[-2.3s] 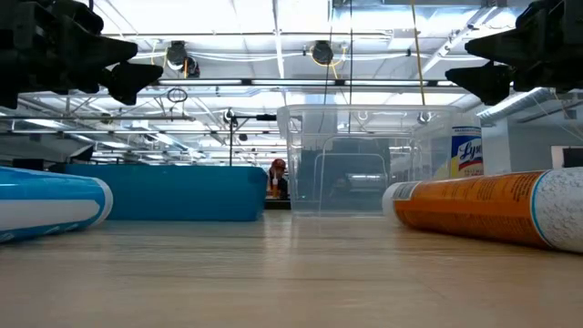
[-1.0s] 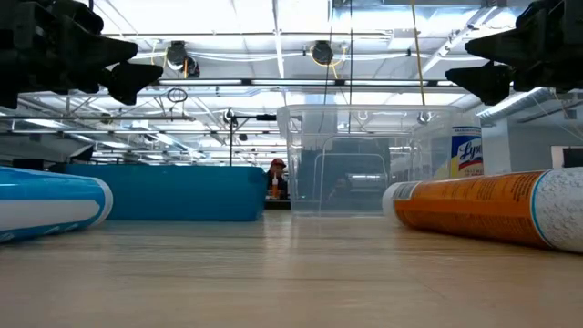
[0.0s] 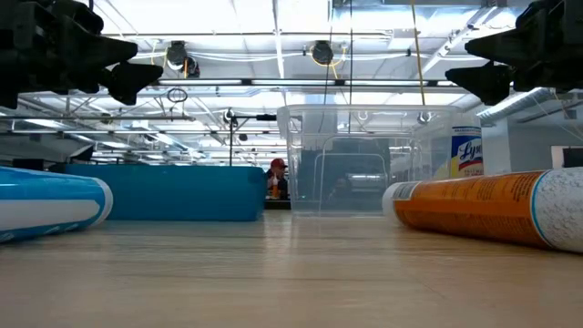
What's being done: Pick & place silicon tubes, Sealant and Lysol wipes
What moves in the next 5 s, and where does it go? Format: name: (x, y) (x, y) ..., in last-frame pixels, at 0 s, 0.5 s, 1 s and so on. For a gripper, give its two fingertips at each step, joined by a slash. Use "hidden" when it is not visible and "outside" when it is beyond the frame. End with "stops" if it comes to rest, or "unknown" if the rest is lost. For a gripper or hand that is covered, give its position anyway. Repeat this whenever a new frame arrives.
orange and white sealant tube: hidden hidden hidden hidden hidden hidden hidden hidden hidden (521, 177) (521, 162)
robot's right gripper: (457, 52)/(443, 76) (458, 43)/(444, 68) (451, 36)/(446, 69) (452, 29)/(443, 69) (436, 82)/(453, 97) (525, 143)/(543, 135) (519, 178)/(538, 173) (545, 221)/(574, 218) (560, 224)/(579, 222) (533, 200)/(551, 202) (540, 179)/(559, 182)

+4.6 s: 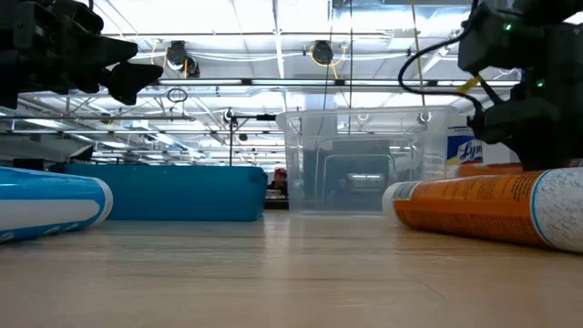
orange and white sealant tube: (521, 177) (521, 157) (521, 137) (481, 102) (413, 56) (353, 45) (334, 41) (326, 40) (300, 50) (275, 60) (274, 62)
robot's left gripper: (165, 70)/(140, 51) (165, 69)/(140, 51) (165, 69)/(140, 51) (165, 69)/(140, 51) (165, 69)/(140, 51) (165, 66)/(140, 47) (165, 71)/(142, 39) (156, 22)/outside outside outside outside
robot's right gripper: (525, 189)/(542, 193) (538, 179)/(558, 179) (500, 155)/(518, 158) (441, 71)/(453, 85) outside outside/(316, 2) outside outside outside/(268, 5) outside/(248, 8) outside/(248, 13)

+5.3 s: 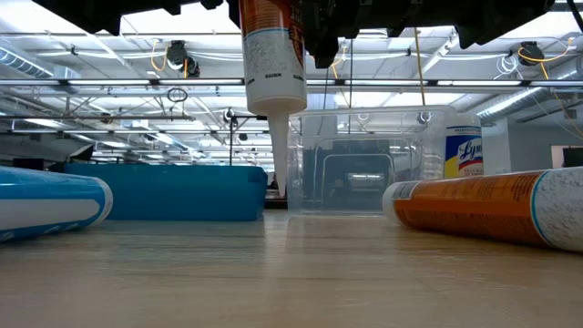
orange and white sealant tube: (274, 62) (273, 55) (272, 52) (271, 54) (269, 56) (250, 64) (204, 82) (173, 124) (171, 113) (164, 148) hidden
blue plastic bin: (166, 192) (166, 192) (166, 192) (166, 192) (166, 192) (166, 192) (166, 192) (148, 191) (139, 191) stops
robot's left gripper: outside outside outside outside outside outside (209, 45)/(213, 50) (200, 117)/(200, 120) (199, 116)/(197, 119) (187, 154)/(180, 160) (189, 164)/(182, 170)
robot's right gripper: outside/(248, 13) outside outside outside outside outside outside/(257, 8) outside outside/(297, 6) outside/(300, 17) outside/(300, 17)

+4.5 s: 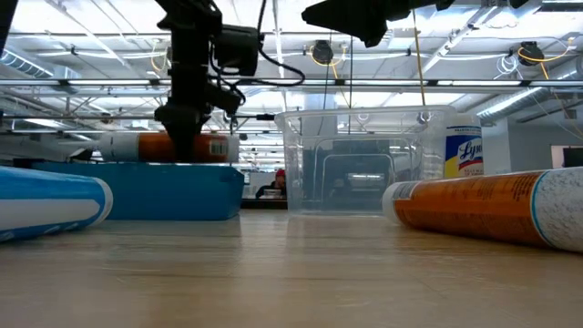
robot's left gripper: (187, 154)/(180, 160) (189, 164)/(182, 170) (189, 168)/(180, 175) (189, 167)/(180, 176) (198, 120)/(193, 124) outside outside (196, 11)/outside stops
robot's right gripper: outside/(300, 17) outside/(300, 17) outside/(300, 17) outside/(300, 17) outside/(300, 5) outside outside/(436, 0) outside outside outside outside

